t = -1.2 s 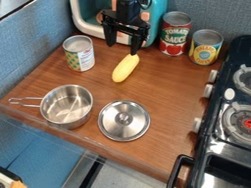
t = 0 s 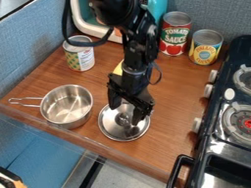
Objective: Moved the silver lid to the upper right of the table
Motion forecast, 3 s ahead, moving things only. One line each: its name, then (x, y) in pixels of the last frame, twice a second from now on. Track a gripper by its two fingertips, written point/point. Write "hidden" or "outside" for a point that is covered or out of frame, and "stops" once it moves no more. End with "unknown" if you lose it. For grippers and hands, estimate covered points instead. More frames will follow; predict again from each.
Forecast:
silver lid: (124, 120) (124, 121) (124, 121) (125, 121) (137, 110) (153, 95) (169, 80)
black robot gripper: (113, 109)/(134, 125) (115, 111)/(133, 125) (118, 114)/(132, 124) (120, 116)/(131, 124) (134, 105)/(143, 112) (150, 91)/(159, 97) (166, 77)/(175, 82)

